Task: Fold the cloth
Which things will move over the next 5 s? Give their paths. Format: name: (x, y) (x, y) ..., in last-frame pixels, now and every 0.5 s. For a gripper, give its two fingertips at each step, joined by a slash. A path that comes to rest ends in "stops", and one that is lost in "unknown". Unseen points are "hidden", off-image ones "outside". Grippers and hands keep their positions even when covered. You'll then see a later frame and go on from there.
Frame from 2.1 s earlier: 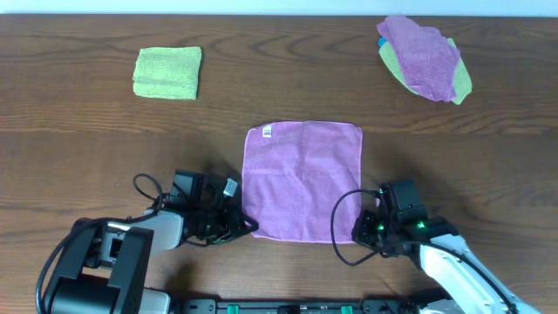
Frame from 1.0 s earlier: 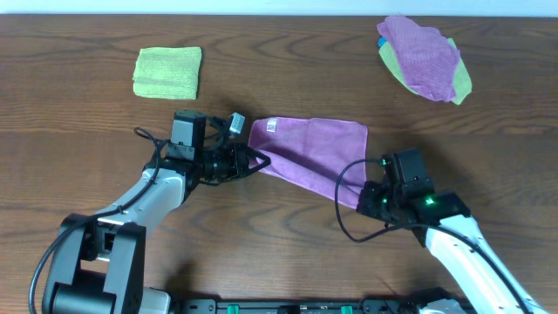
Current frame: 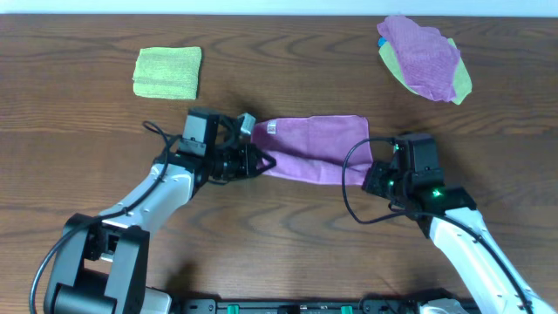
purple cloth with white tag: (312, 149) (308, 143) (307, 142) (307, 140) (307, 137) (308, 137) (308, 138) (309, 139) (311, 139) stops
robot's left gripper: (274, 162)/(275, 162) (261, 152)/(262, 152) (262, 141)/(263, 141) (261, 130)/(261, 130) (258, 123)/(258, 123) (262, 121)/(262, 121) (261, 135)/(262, 135) (260, 143)/(260, 143) (259, 141)/(259, 141) (236, 139)/(264, 133) (232, 95)/(263, 91)
robot's right gripper: (370, 173)/(370, 173) (360, 151)/(360, 151) (359, 150)/(359, 150) (359, 143)/(359, 143) (357, 132)/(357, 132) (363, 133)/(363, 133) (363, 145)/(363, 145) (362, 148)/(362, 148) (359, 149)/(359, 149) (356, 138)/(392, 148) (365, 108)/(405, 117)

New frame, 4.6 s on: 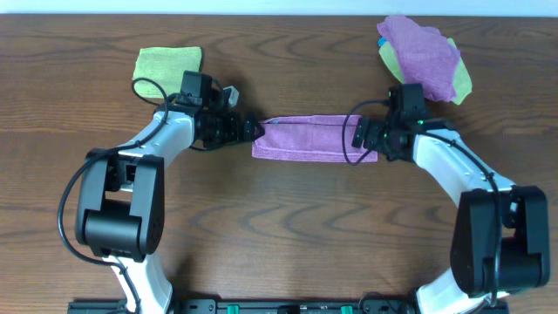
robot's left gripper: (235, 137)/(263, 131) (228, 93)/(261, 92) (230, 152)/(258, 158) (256, 143)/(275, 145) (274, 127)/(289, 127) (274, 136)/(288, 136) (279, 140)/(289, 139) (273, 146)/(274, 146) (283, 141)/(284, 141) (284, 135)/(285, 135) (274, 133)/(274, 134)
robot's right gripper: (357, 133)/(393, 144) (371, 107)/(414, 117) (396, 155)/(444, 164) (389, 169)/(435, 177) (385, 168)/(430, 176) stops

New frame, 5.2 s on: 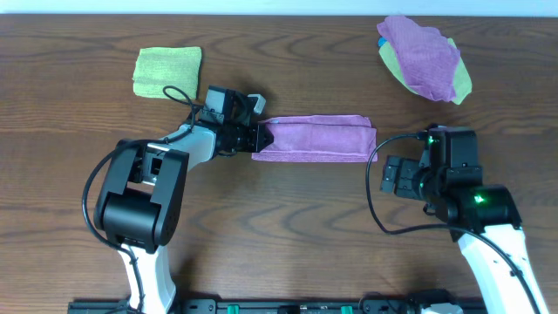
robot's right gripper: (385, 167)/(429, 175) (382, 156)/(417, 168) (366, 137)/(392, 151) (355, 132)/(375, 148) (355, 143)/(373, 161) (364, 142)/(378, 153) (361, 139)/(379, 149) (357, 138)/(375, 148) (357, 146)/(375, 159) (391, 170)/(415, 187) (382, 178)/(407, 194)

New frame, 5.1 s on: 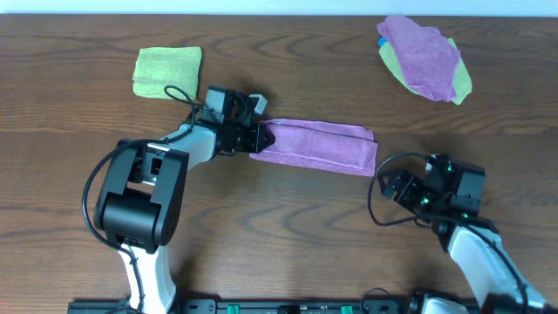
purple cloth with white tag: (315, 147) (314, 146) (314, 146) (314, 146) (313, 146) (314, 147) (312, 143) (311, 138) (302, 137) (295, 137) (290, 138)
robot's left gripper: (274, 140)/(275, 140) (274, 140)/(274, 140) (274, 139)/(274, 139) (274, 139)/(275, 139) (274, 139)/(275, 139) (274, 139)/(275, 139) (274, 139)/(275, 139) (274, 138)/(275, 138) (275, 136)/(275, 136) (268, 121)/(268, 121) (252, 96)/(252, 96)
robot's right gripper: (380, 172)/(403, 188) (366, 157)/(381, 171) (355, 161)/(369, 175) (358, 157)/(374, 169) (359, 148)/(373, 158) (365, 158)/(366, 158) (365, 148)/(365, 148) (358, 124)/(358, 124) (326, 130)/(326, 130) (310, 132)/(310, 132) (295, 134)/(295, 134)

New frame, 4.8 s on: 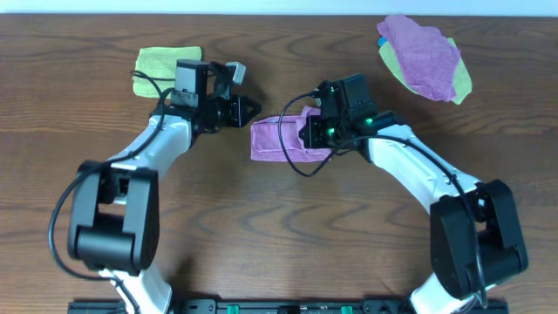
purple cloth with white tag: (292, 138) (286, 138) (281, 138) (279, 137) stops
robot's left gripper: (260, 107)/(260, 107) (210, 91)/(211, 91) (191, 88)/(191, 88) (191, 88)/(192, 88) (191, 88)/(192, 88) (191, 88)/(192, 88) (193, 94)/(193, 94) (205, 113)/(205, 114) (202, 133)/(203, 133) (202, 149)/(203, 149) (223, 138)/(224, 139)
robot's right gripper: (300, 134)/(300, 134) (285, 135)/(285, 135) (271, 136)/(271, 136) (263, 134)/(263, 134) (255, 137)/(255, 137) (243, 139)/(262, 137) (271, 115)/(306, 115) (345, 114)/(396, 110) (417, 199)/(468, 210) (431, 173)/(479, 197) (442, 171)/(489, 199)

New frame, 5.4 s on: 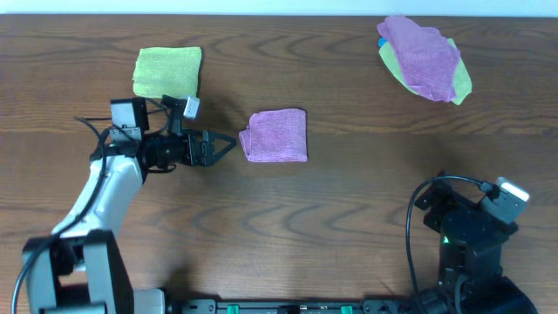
purple cloth with white tag: (276, 136) (276, 136) (276, 136) (276, 136) (276, 136) (276, 136) (276, 136) (277, 135) (279, 133) (281, 126) (283, 120)
robot's left gripper: (215, 138)/(235, 142) (220, 133)/(237, 132) (218, 140)/(238, 128) (213, 130)/(232, 115) (226, 134)/(241, 113) (237, 152)/(248, 130) (238, 140)/(250, 127) (246, 146)/(257, 135) (258, 147)/(267, 140) (260, 143)/(260, 143) (264, 116)/(264, 116)

